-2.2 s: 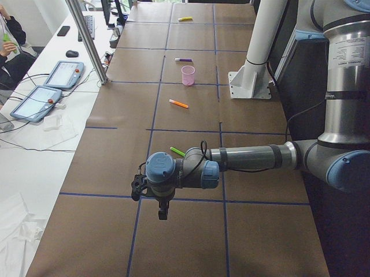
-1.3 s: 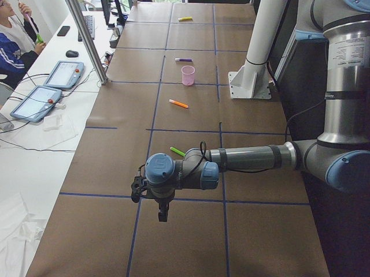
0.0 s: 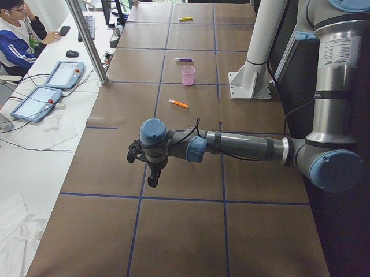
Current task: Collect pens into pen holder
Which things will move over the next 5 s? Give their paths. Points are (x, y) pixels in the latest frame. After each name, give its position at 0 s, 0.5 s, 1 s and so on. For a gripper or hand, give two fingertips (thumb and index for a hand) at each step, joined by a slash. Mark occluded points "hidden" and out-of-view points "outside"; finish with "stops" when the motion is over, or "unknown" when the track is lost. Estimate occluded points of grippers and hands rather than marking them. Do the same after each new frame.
green pen: hidden hidden hidden (181, 153) (181, 153) (181, 153) (181, 153) (181, 152) (182, 151) (183, 149) (181, 138)
robot's left gripper: (156, 184)/(163, 166) (159, 152)/(167, 138) (165, 147)/(171, 134) (167, 153)/(172, 140) (167, 155)/(173, 142) (169, 157)/(175, 144) (172, 156)/(177, 144) (173, 156)/(178, 144) (175, 155)/(179, 146) (176, 150)/(177, 148) (175, 134)/(177, 132)

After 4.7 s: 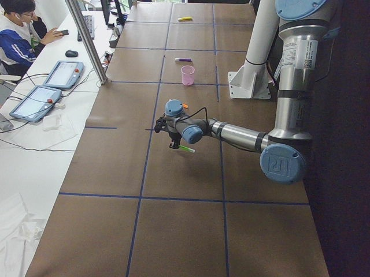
green pen: (183, 148) (180, 130) (180, 100) (181, 63) hidden hidden hidden hidden hidden hidden hidden
hand on the left: (57, 28)/(62, 33) (57, 28)/(62, 33) (57, 28)/(63, 33) (57, 28)/(63, 33) (57, 28)/(63, 33) (57, 29)/(63, 34) (58, 30)/(63, 34) (55, 30)/(60, 35) (50, 30)/(55, 35) (44, 30)/(50, 36) (42, 30)/(47, 35)
robot's left gripper: (177, 147)/(178, 145) (169, 116)/(171, 114) (167, 86)/(168, 84) (176, 63)/(178, 61) (183, 51)/(184, 49) (174, 51)/(175, 49) (169, 58)/(171, 56) (174, 60)/(175, 58) (178, 61)/(180, 59) (181, 65)/(182, 64) (180, 66)/(183, 62)

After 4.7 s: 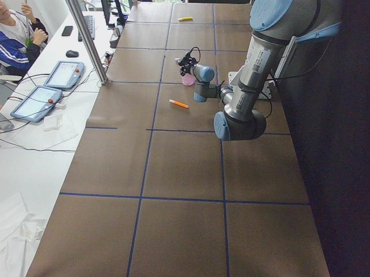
hand on the left: (42, 31)/(47, 36) (41, 30)/(46, 35) (40, 30)/(44, 34) (39, 30)/(43, 34) (38, 31)/(42, 34) (38, 31)/(43, 35) (37, 30)/(43, 34) (37, 29)/(43, 33) stops
robot's left gripper: (181, 66)/(183, 63) (179, 66)/(185, 59) (170, 67)/(178, 57) (159, 70)/(167, 59) (158, 77)/(166, 66) (159, 79)/(166, 68) stops
robot's right gripper: (181, 0)/outside outside outside (181, 4)/(179, 0) (183, 12)/(181, 8) (182, 15)/(179, 11) (181, 18)/(179, 13) (182, 19)/(180, 15) (182, 20)/(180, 16) stops

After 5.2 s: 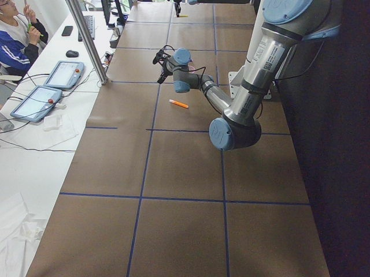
yellow pen: (182, 16) (174, 14) (171, 21) (171, 34) (171, 47) (175, 52) hidden hidden hidden hidden hidden
robot's left gripper: (159, 81)/(166, 71) (161, 88)/(167, 78) (165, 95)/(171, 84) (167, 97)/(173, 87) (168, 98)/(174, 87) (168, 98)/(174, 88) stops
robot's right gripper: (178, 17)/(177, 16) (167, 12)/(167, 11) (160, 13)/(159, 13) (156, 24)/(156, 23) (165, 41)/(164, 40) (171, 48)/(170, 47) (179, 55)/(178, 54) (182, 61)/(180, 60) (184, 65)/(182, 63) (188, 61)/(182, 57) (184, 52)/(179, 48)

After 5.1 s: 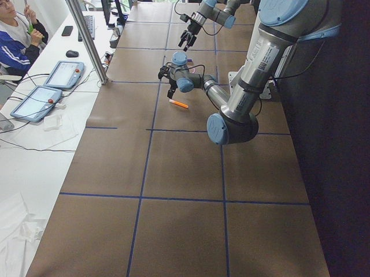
orange pen: (179, 104) (179, 104) (179, 104) (179, 104) (179, 104) (179, 103) (178, 101) (178, 99) (177, 90) (176, 75) (176, 65)
robot's left gripper: (171, 98)/(176, 89) (172, 101)/(177, 91) (173, 104)/(177, 94) (172, 104)/(176, 96) (172, 106)/(176, 97) (173, 106)/(176, 100) (173, 105)/(175, 100) (174, 103)/(175, 101) (171, 89)/(172, 87) (169, 67)/(170, 65) (167, 60)/(168, 58)
robot's right gripper: (183, 51)/(178, 47) (179, 40)/(177, 35) (177, 36)/(176, 31) (177, 36)/(176, 31) (177, 36)/(176, 31) (177, 36)/(176, 31) (177, 35)/(176, 31) (177, 35)/(176, 30) (178, 35)/(177, 31) stops

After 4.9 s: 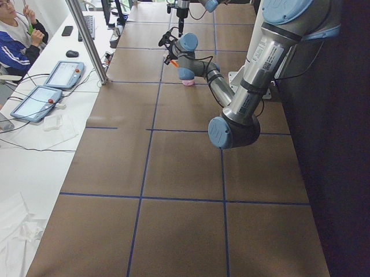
orange pen: (175, 64) (179, 66) (182, 69) (186, 71) (187, 73) (187, 74) (187, 74) hidden hidden hidden (187, 74)
robot's left gripper: (167, 60)/(168, 58) (172, 61)/(174, 59) (180, 57)/(182, 55) (178, 59)/(179, 57) (179, 61)/(181, 59) (178, 64)/(184, 56) (173, 61)/(182, 50) (163, 61)/(170, 48) (155, 72)/(160, 57) (153, 88)/(159, 74) (153, 104)/(160, 90)
robot's right gripper: (179, 37)/(179, 32) (179, 38)/(179, 32) (180, 38)/(180, 32) (180, 38)/(180, 33) (180, 38)/(180, 33) (180, 38)/(180, 32) (180, 40)/(180, 34) (177, 45)/(179, 39) (176, 56)/(177, 49) (177, 60)/(178, 53) (178, 62)/(179, 54)

